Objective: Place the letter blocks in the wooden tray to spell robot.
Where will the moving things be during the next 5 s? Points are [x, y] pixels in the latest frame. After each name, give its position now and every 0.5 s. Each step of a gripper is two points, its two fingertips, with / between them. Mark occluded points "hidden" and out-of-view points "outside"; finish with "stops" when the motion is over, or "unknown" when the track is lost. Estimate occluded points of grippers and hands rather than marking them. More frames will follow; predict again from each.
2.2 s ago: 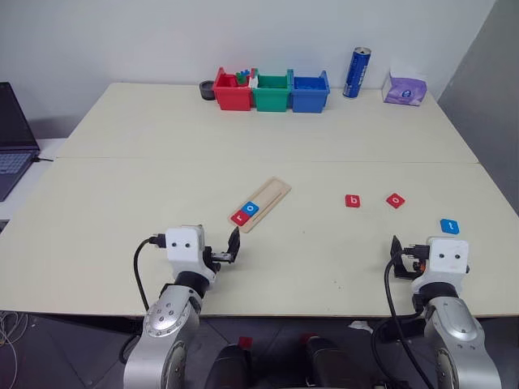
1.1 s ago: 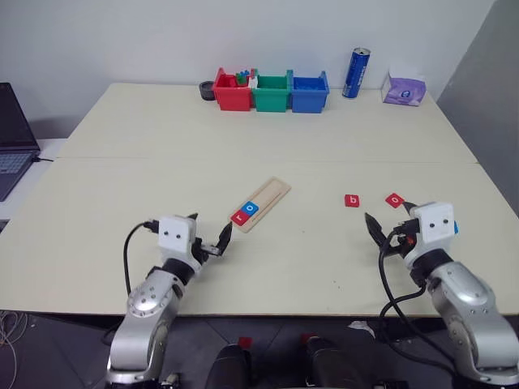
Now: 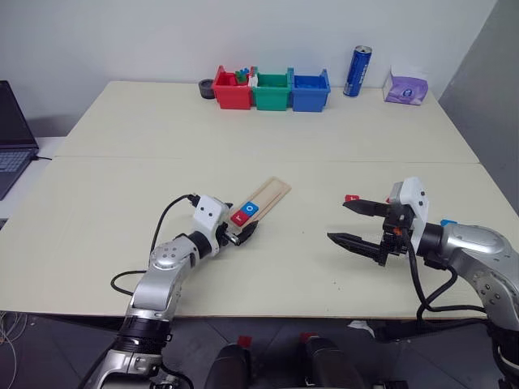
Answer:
wooden tray: [259, 205] [261, 203] [267, 204] [282, 220] [298, 247] [299, 241] stops
red letter r block: [240, 218] [242, 216] [247, 216] [257, 226] [266, 240] [268, 236] stops
blue letter o block: [250, 208] [252, 206] [258, 207] [271, 221] [284, 241] [285, 237] stops
left gripper: [233, 204]/[259, 220] [236, 204]/[261, 219] [244, 206]/[265, 222] [259, 215]/[272, 237] [276, 229]/[274, 259] [277, 225]/[277, 254] [275, 223]/[275, 253] [270, 216]/[271, 249] [273, 204]/[283, 235] [277, 191]/[294, 222] [279, 194]/[297, 225]
right gripper: [327, 234]/[342, 204] [327, 232]/[343, 203] [328, 231]/[343, 201] [329, 234]/[344, 204] [329, 241]/[344, 210] [331, 242]/[345, 210] [331, 241]/[345, 209] [332, 239]/[347, 209] [335, 224]/[361, 209] [338, 209]/[375, 208] [337, 205]/[372, 204]

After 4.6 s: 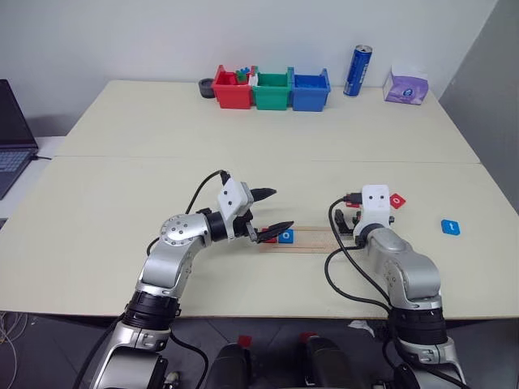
red letter b block: [353, 201] [353, 201] [354, 203] [364, 233] [370, 255] [373, 257] [373, 257] [372, 256] [371, 257] [361, 250] [321, 240]
left gripper: [277, 191]/[294, 222] [280, 194]/[297, 226] [282, 194]/[299, 226] [286, 205]/[302, 239] [291, 212]/[305, 248] [293, 216]/[306, 253] [301, 226]/[310, 266] [304, 232]/[309, 274] [304, 234]/[307, 277] [292, 228]/[295, 271] [260, 223]/[265, 263]
right gripper: [337, 210]/[374, 208] [337, 204]/[372, 203] [344, 205]/[367, 203] [357, 236]/[373, 233] [355, 258]/[385, 250] [359, 237]/[385, 216] [364, 253]/[374, 220] [364, 270]/[367, 235] [365, 271]/[366, 243] [358, 259]/[360, 242] [319, 248]/[321, 231]

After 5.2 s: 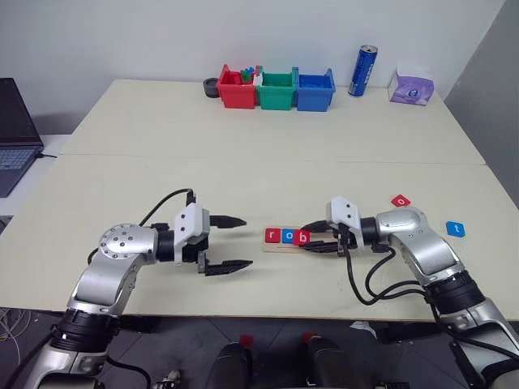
left gripper: [247, 223]/[253, 262] [252, 222]/[259, 261] [256, 221]/[262, 260] [257, 219]/[263, 258] [256, 216]/[263, 256] [255, 214]/[262, 253] [255, 212]/[261, 251] [256, 211]/[263, 250] [259, 217]/[265, 256] stops
right gripper: [298, 246]/[301, 229] [301, 245]/[303, 228] [300, 244]/[303, 227] [300, 243]/[303, 226] [301, 243]/[303, 227] [302, 243]/[303, 227] [302, 251]/[302, 219] [313, 240]/[313, 207] [324, 275]/[324, 259] [323, 277]/[324, 275] [321, 261]/[322, 259]

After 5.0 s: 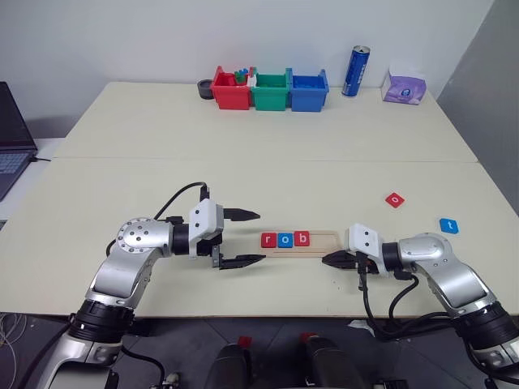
left gripper: [261, 216]/[267, 256] [261, 215]/[267, 254] [259, 214]/[265, 253] [258, 216]/[264, 255] [257, 216]/[263, 255] [256, 215]/[263, 254] [261, 211]/[269, 250] [270, 205]/[279, 245] [289, 195]/[302, 233] [310, 186]/[326, 222] [310, 187]/[326, 223]
right gripper: [321, 261]/[322, 259] [323, 266]/[323, 263] [298, 245]/[303, 213] [294, 224]/[294, 220] [298, 224]/[298, 222] [298, 226]/[298, 225] [312, 222]/[316, 218] [334, 215]/[345, 205] [359, 206]/[383, 191] [379, 202]/[407, 190] [383, 201]/[408, 192]

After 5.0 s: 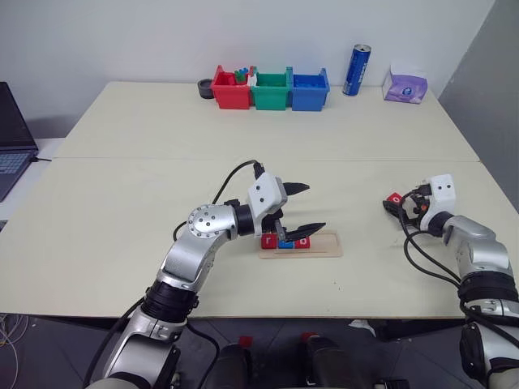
red letter o block: [396, 200] [397, 198] [365, 239] [361, 254] [360, 253] [360, 253] [358, 250] [355, 246] [341, 232] [321, 238] [318, 237]
left gripper: [310, 187]/[326, 223] [311, 188]/[327, 224] [302, 209]/[315, 248] [301, 214]/[312, 254] [300, 214]/[312, 254] [301, 215]/[313, 255] [300, 217]/[310, 257] [300, 220]/[309, 261] [289, 218]/[295, 259] [265, 216]/[271, 256] [268, 216]/[272, 258]
right gripper: [383, 201]/[408, 192] [392, 202]/[405, 194] [360, 245]/[374, 236] [343, 259]/[376, 246] [345, 184]/[384, 173] [360, 247]/[370, 219] [358, 260]/[363, 232] [355, 255]/[359, 233] [341, 241]/[342, 223] [322, 246]/[323, 229] [319, 246]/[319, 229]

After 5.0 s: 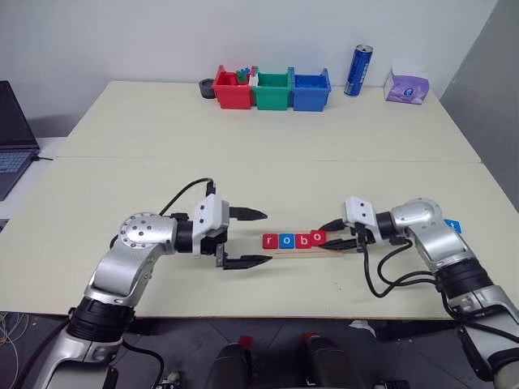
blue letter t block: [450, 227] [450, 227] [450, 227] [450, 227] hidden [450, 226] [450, 225] [373, 238] [358, 247] stops
left gripper: [268, 216]/[272, 258] [268, 216]/[273, 258] [272, 216]/[276, 257] [280, 210]/[286, 251] [323, 203]/[335, 246] [337, 199]/[349, 241] [332, 202]/[345, 243] [300, 225]/[307, 267] [298, 225]/[306, 267] [296, 225]/[304, 267] [294, 222]/[301, 264]
right gripper: [319, 246]/[319, 229] [319, 248]/[319, 232] [321, 256]/[319, 225] [344, 208]/[358, 181] [418, 216]/[452, 210] [438, 221]/[468, 221] [440, 225]/[458, 224] [364, 239]/[382, 236] [349, 247]/[369, 246] [362, 163]/[397, 151] [364, 282]/[361, 244]

